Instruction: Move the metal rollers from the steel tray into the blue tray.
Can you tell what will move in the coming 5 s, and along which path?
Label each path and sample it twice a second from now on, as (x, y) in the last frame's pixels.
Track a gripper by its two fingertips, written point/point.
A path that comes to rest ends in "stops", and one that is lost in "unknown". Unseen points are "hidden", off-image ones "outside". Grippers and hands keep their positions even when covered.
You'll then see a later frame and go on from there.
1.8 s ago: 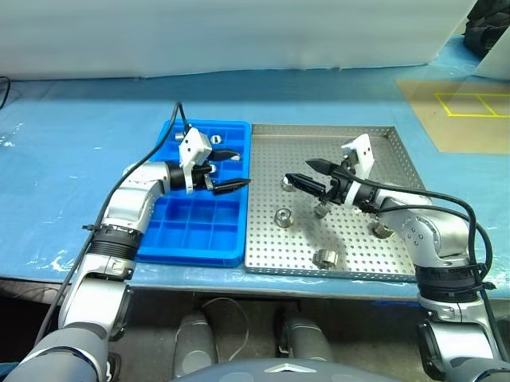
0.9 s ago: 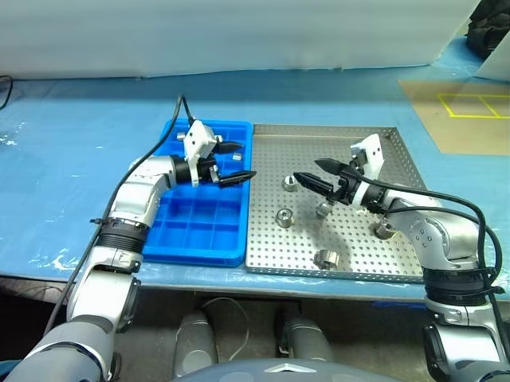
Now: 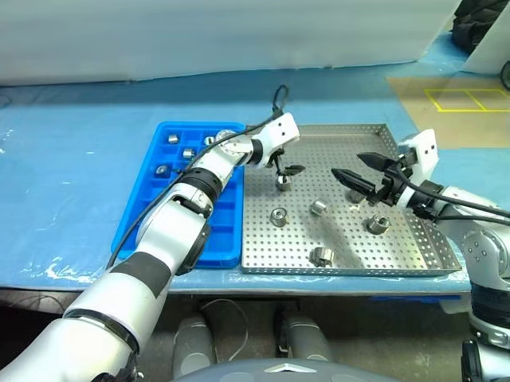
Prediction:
metal roller: (284, 183) (281, 182) (275, 181) (269, 181) (249, 176) (218, 173) (177, 177) (164, 186) (173, 192) hidden hidden
metal roller: (279, 216) (278, 216) (275, 215) (273, 215) (272, 216) (278, 216) (293, 216) (300, 217) (299, 216) (290, 214) (276, 211)
metal roller: (319, 207) (317, 206) (314, 205) (311, 204) (310, 204) (317, 206) (333, 210) (341, 212) (339, 211) (329, 206) (314, 200)
metal roller: (356, 194) (357, 192) (353, 190) (349, 188) hidden hidden hidden hidden hidden hidden (344, 183)
metal roller: (378, 225) (375, 223) (371, 220) (367, 217) (367, 217) (366, 216) hidden hidden hidden hidden (363, 210)
metal roller: (323, 256) (323, 255) (321, 253) (319, 251) (318, 252) (323, 255) (335, 259) (341, 261) (340, 259) (332, 254) (320, 247)
left gripper: (288, 150)/(306, 168) (284, 173)/(288, 189) (277, 174)/(279, 187) (270, 175)/(270, 185) (251, 169)/(250, 183) (218, 165)/(218, 182) (175, 170)/(181, 186) (164, 174)/(173, 189) (181, 154)/(199, 176) (218, 160)/(231, 186) (267, 181)/(266, 211)
right gripper: (356, 154)/(331, 170) (354, 169)/(327, 181) (353, 168)/(325, 180) (352, 167)/(324, 178) (331, 168)/(306, 182) (290, 166)/(271, 184) (244, 156)/(232, 179) (240, 150)/(230, 174) (250, 152)/(238, 174) (280, 164)/(262, 184) (324, 183)/(298, 200)

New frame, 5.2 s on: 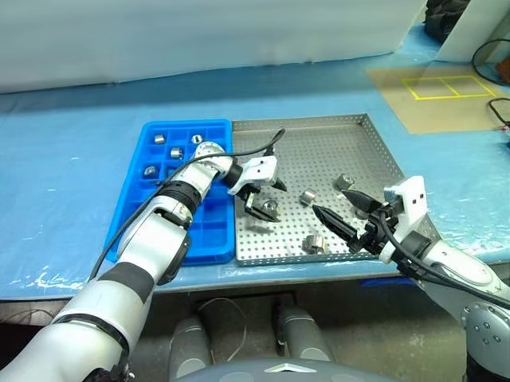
metal roller: hidden hidden (129, 224) (134, 222) (149, 214) (175, 200) (168, 202) (154, 208) (138, 215) (122, 229) (123, 230)
metal roller: (270, 209) (266, 210) (262, 210) (235, 177) (201, 157) (190, 174) (196, 181) (182, 188) (166, 197) (150, 206) (151, 207)
metal roller: (308, 197) (302, 196) (298, 196) hidden (315, 201) (337, 208) (331, 206) (318, 201) (303, 196) (288, 195) (287, 196)
metal roller: (344, 183) (338, 181) (333, 179) hidden hidden hidden hidden hidden (339, 180) (323, 173) (323, 174)
metal roller: (363, 210) (358, 208) (353, 206) hidden hidden hidden hidden hidden (361, 206) (344, 198) (346, 198)
metal roller: (315, 244) (310, 243) (307, 242) (310, 243) (321, 248) (339, 255) (335, 253) (324, 248) (312, 243) (300, 238) (301, 239)
left gripper: (287, 190)/(280, 221) (278, 198)/(273, 222) (267, 205)/(264, 221) (241, 170)/(237, 187) (206, 150)/(204, 168) (192, 165)/(199, 180) (212, 166)/(221, 185) (275, 170)/(283, 193) (325, 179)/(333, 204) (296, 188)/(308, 201) (292, 191)/(300, 201)
right gripper: (341, 191)/(312, 206) (344, 188)/(314, 202) (346, 186)/(315, 198) (311, 171)/(285, 189) (270, 158)/(251, 184) (252, 158)/(238, 186) (270, 162)/(253, 187) (318, 165)/(293, 184) (360, 170)/(328, 183) (366, 172)/(331, 184) (357, 173)/(324, 185)

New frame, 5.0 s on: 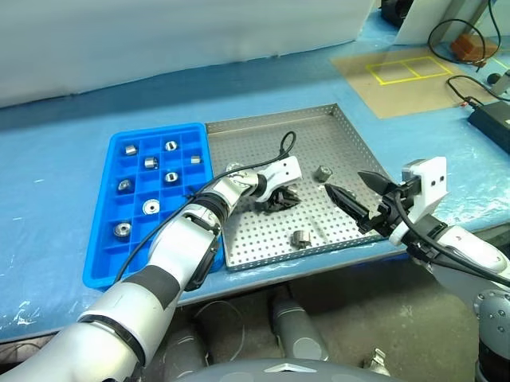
metal roller: (123, 230) (117, 233) (143, 214) (179, 193) hidden hidden hidden hidden hidden (160, 201) hidden
metal roller: (151, 207) (145, 209) (171, 194) (207, 182) (200, 184) hidden hidden hidden hidden (188, 187) (196, 184)
metal roller: (287, 196) (273, 180) (213, 177) (184, 211) (185, 225) (183, 228) (177, 232) (177, 232) (175, 234) (175, 232) (182, 228)
metal roller: (323, 174) (318, 173) (344, 183) hidden hidden (371, 194) (363, 191) (362, 189) (356, 186) (263, 161) (241, 174)
metal roller: (346, 198) (342, 197) (367, 210) hidden hidden (392, 225) (384, 220) (382, 220) (381, 220) hidden (394, 228)
metal roller: (301, 239) (297, 239) (318, 245) (344, 258) (338, 255) (335, 253) (329, 249) (328, 248) (325, 247) (328, 249) (333, 252)
left gripper: (292, 191)/(300, 201) (279, 173)/(284, 188) (215, 169)/(218, 188) (191, 203)/(198, 221) (199, 198)/(206, 226) (263, 169)/(273, 199) (282, 168)/(293, 197) (287, 166)/(297, 195) (280, 171)/(288, 201) (216, 166)/(218, 195) (194, 167)/(203, 196)
right gripper: (357, 173)/(324, 185) (341, 166)/(311, 181) (280, 138)/(262, 162) (241, 156)/(233, 185) (250, 155)/(240, 184) (313, 149)/(294, 170) (353, 167)/(329, 179) (363, 181)/(341, 185) (357, 179)/(344, 183) (259, 153)/(249, 164) (239, 167)/(229, 176)

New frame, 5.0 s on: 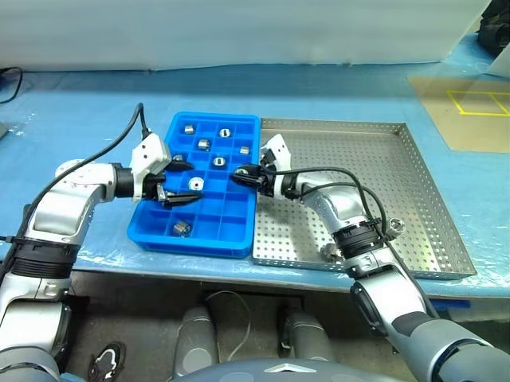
metal roller: hidden (169, 198) (159, 203) (156, 204) (156, 204) (155, 204) (162, 200) (169, 196) (171, 196) hidden hidden
metal roller: (196, 184) (198, 183) hidden hidden hidden (184, 188) (191, 184) (198, 181) (200, 180) hidden hidden
metal roller: (182, 228) (183, 228) (174, 232) (172, 234) (172, 234) (171, 233) (176, 229) (182, 226) (182, 225) (178, 228) (174, 230)
metal roller: (241, 174) (242, 181) (232, 185) (229, 185) (229, 185) (228, 183) hidden hidden (244, 181) (237, 181) (232, 181)
metal roller: (394, 228) hidden (380, 220) (377, 220) (375, 217) (307, 176) (269, 195) (231, 214) (205, 226) (201, 228) (198, 230)
metal roller: (333, 252) (335, 253) (324, 247) (324, 247) (324, 247) (323, 245) (327, 248) (331, 251) (333, 251) (329, 249) (325, 247)
left gripper: (194, 167)/(203, 196) (218, 166)/(226, 194) (241, 180)/(245, 208) (244, 184)/(247, 213) (243, 185)/(246, 213) (218, 177)/(219, 205) (210, 182)/(213, 211) (201, 187)/(207, 216) (207, 191)/(214, 220) (224, 194)/(226, 223) (237, 197)/(237, 224)
right gripper: (239, 167)/(229, 176) (266, 151)/(254, 162) (366, 213)/(350, 225) (388, 204)/(367, 211) (373, 209)/(358, 214) (303, 168)/(289, 180) (274, 164)/(262, 178) (246, 161)/(234, 176) (249, 165)/(239, 181) (291, 201)/(281, 218) (324, 230)/(316, 248)

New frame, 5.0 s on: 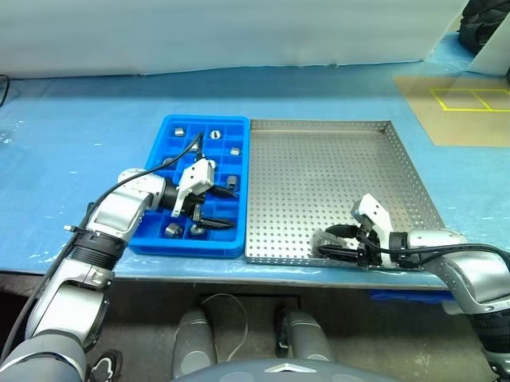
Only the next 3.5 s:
metal roller: hidden hidden (159, 200) (167, 196) stops
metal roller: hidden hidden (187, 185) (195, 183) stops
metal roller: (174, 230) (172, 231) (173, 230) (181, 226) stops
metal roller: (198, 230) (196, 230) (196, 230) (206, 227) stops
metal roller: (325, 247) (313, 233) (265, 189) (242, 200) (229, 197) (222, 194) (230, 221) (234, 224)
left gripper: (237, 197)/(237, 224) (227, 189)/(228, 216) (194, 161)/(200, 188) (189, 171)/(197, 198) (189, 171)/(197, 198) (186, 168)/(194, 195) (188, 170)/(197, 197) (188, 170)/(198, 197)
right gripper: (324, 230)/(316, 248) (311, 221)/(302, 235) (264, 178)/(255, 190) (237, 190)/(233, 200) (225, 187)/(220, 194) (219, 184)/(214, 191) (225, 207)/(220, 217) (229, 204)/(224, 216)

